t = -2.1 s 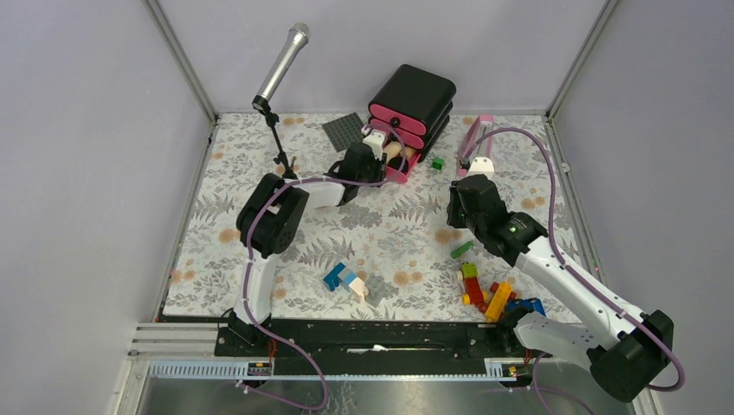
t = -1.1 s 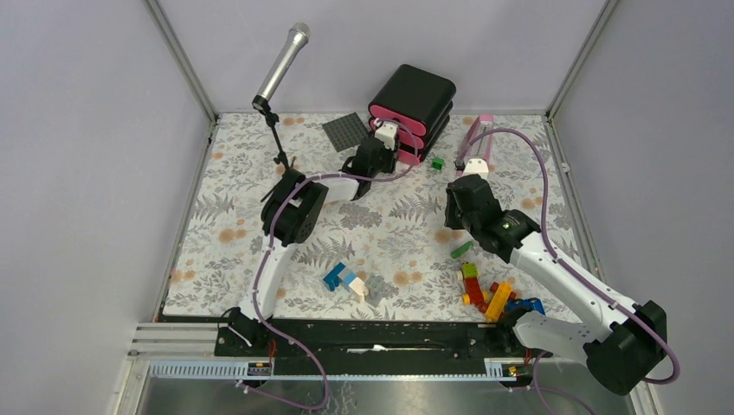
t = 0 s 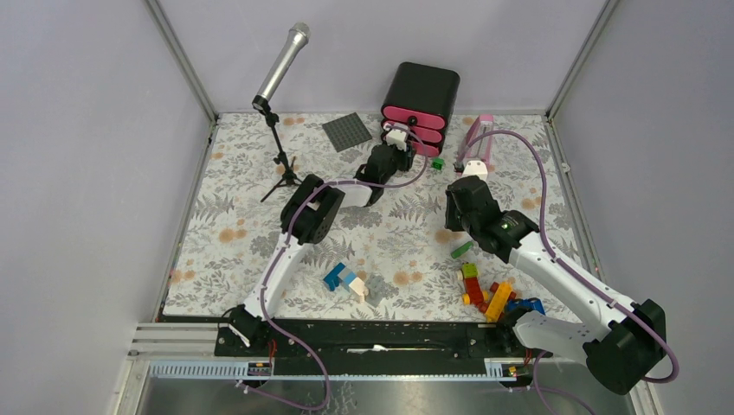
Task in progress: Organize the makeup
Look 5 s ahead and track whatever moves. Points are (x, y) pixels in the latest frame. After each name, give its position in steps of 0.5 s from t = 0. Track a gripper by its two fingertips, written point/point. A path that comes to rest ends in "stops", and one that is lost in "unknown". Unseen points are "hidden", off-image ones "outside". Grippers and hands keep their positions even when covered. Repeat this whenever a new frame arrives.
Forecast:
robot's left gripper: (403, 143)/(411, 146) (412, 142)/(419, 145) (401, 144)/(409, 147) (392, 144)/(400, 146) (380, 144)/(390, 147) (377, 141)/(393, 146) (342, 117)/(361, 120) (337, 116)/(358, 119) (356, 112)/(378, 119) (368, 126)/(386, 133) (374, 128)/(390, 136)

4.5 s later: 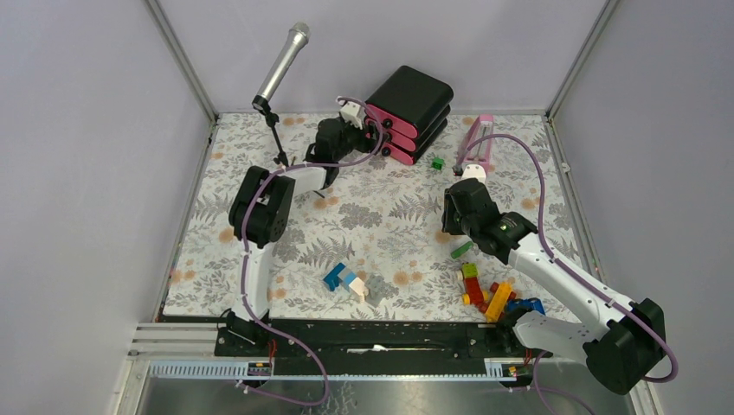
green makeup tube: (461, 249) (461, 249) (461, 249) (461, 249) (461, 249) (461, 249) (461, 249) (460, 250) (460, 249) (436, 205) hidden
robot's left gripper: (369, 126)/(386, 133) (375, 128)/(390, 135) (381, 129)/(392, 134) (385, 133)/(391, 136) (378, 144)/(384, 146) (373, 151)/(379, 153) (370, 154)/(381, 159) (369, 150)/(383, 157) (370, 151)/(384, 159) (367, 152)/(382, 160) (357, 155)/(372, 163)
robot's right gripper: (443, 218)/(452, 218) (443, 218)/(452, 218) (443, 218)/(452, 218) (444, 218)/(452, 218) (446, 220)/(455, 220) (451, 223)/(469, 224) (450, 234)/(475, 236) (454, 243)/(475, 248) (458, 244)/(466, 246) (441, 208)/(444, 208) (397, 147)/(400, 146)

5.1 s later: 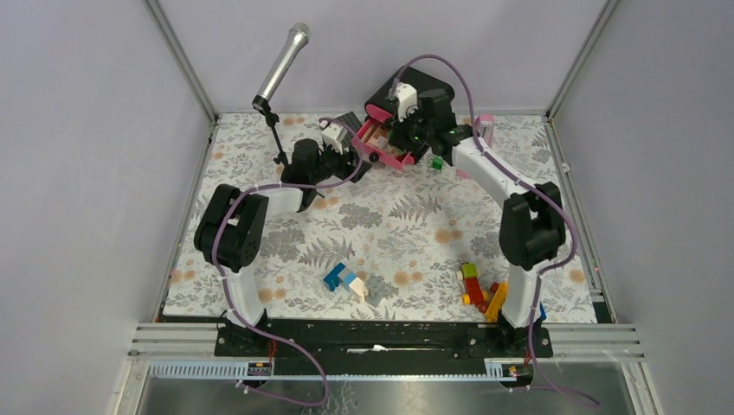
robot's left gripper: (354, 155)/(370, 163) (353, 155)/(369, 164) (354, 154)/(369, 162) (358, 153)/(372, 161) (367, 152)/(377, 158) (378, 147)/(383, 150) (388, 137)/(393, 139) (390, 136)/(397, 139) (387, 152)/(395, 155) (383, 147)/(391, 148) (384, 148)/(392, 147)
robot's right gripper: (391, 141)/(393, 139) (383, 144)/(385, 141) (381, 141)/(391, 127) (408, 138)/(425, 127) (437, 169)/(451, 163) (444, 176)/(457, 174) (448, 180)/(461, 178) (450, 184)/(464, 182) stops

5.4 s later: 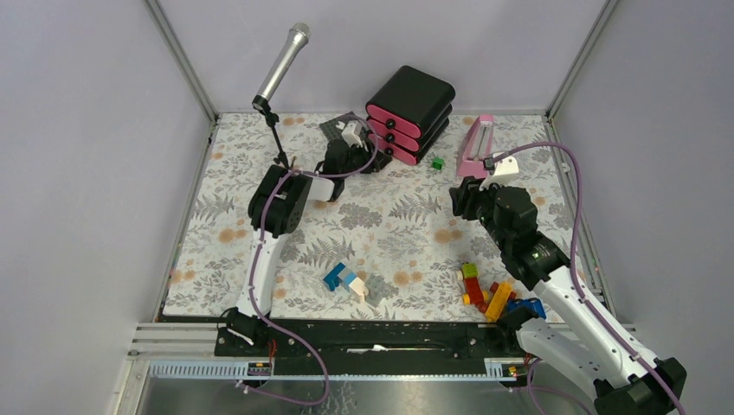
black organizer with pink drawers: (409, 114) (409, 114) (409, 114) (409, 114) (409, 114) (407, 115) (406, 127) (409, 154) (409, 178) (400, 175) (391, 173)
robot's left gripper: (380, 157)/(389, 156) (373, 130)/(391, 136) (368, 87)/(394, 89) (359, 92)/(382, 90) (372, 98)/(387, 97) (368, 104)/(378, 103) (371, 121)/(384, 120) (375, 153)/(390, 153) (383, 196)/(400, 202) (388, 218)/(407, 227) (342, 152)/(372, 155)
robot's right gripper: (451, 189)/(467, 186) (436, 173)/(459, 173) (424, 127)/(445, 139) (418, 115)/(436, 131) (418, 108)/(434, 124) (417, 108)/(431, 122) (424, 118)/(438, 131) (431, 151)/(447, 162) (429, 177)/(445, 185) (413, 171)/(433, 176) (422, 170)/(447, 178)

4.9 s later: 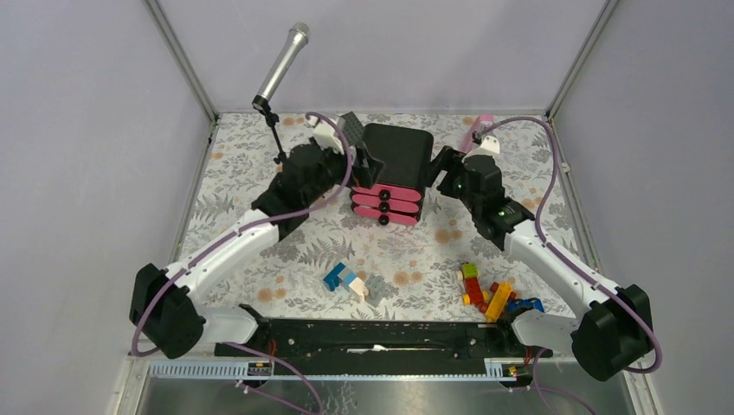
robot's left gripper: (352, 156)/(382, 162) (348, 161)/(372, 159) (355, 178)/(372, 175) (372, 184)/(391, 180) (415, 233)/(432, 238) (397, 162)/(422, 171) (360, 130)/(384, 133) (363, 132)/(382, 135) (372, 140)/(387, 143) stops
robot's right gripper: (423, 168)/(447, 175) (415, 173)/(437, 182) (409, 164)/(429, 174) (417, 152)/(437, 156) (413, 144)/(436, 144) (455, 147)/(481, 157) (451, 211)/(467, 225) (445, 219)/(456, 232) (429, 215)/(436, 225) (423, 211)/(426, 220) (422, 207)/(424, 213)

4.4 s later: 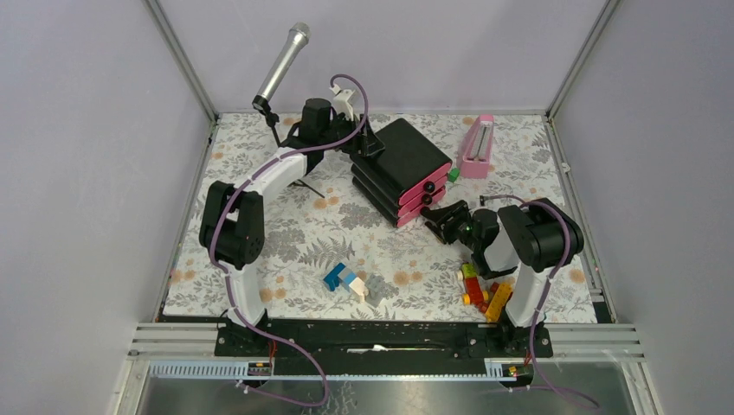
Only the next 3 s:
robot's left gripper: (369, 142)/(384, 146) (369, 142)/(383, 146) (367, 140)/(382, 144) (365, 138)/(381, 143) (366, 142)/(382, 148) (361, 154)/(384, 161) (330, 149)/(360, 151)
robot's right gripper: (423, 212)/(426, 221) (422, 208)/(425, 213) (420, 202)/(423, 207) (419, 194)/(424, 198) (425, 193)/(429, 197) (437, 185)/(449, 193) (451, 195)/(473, 206)

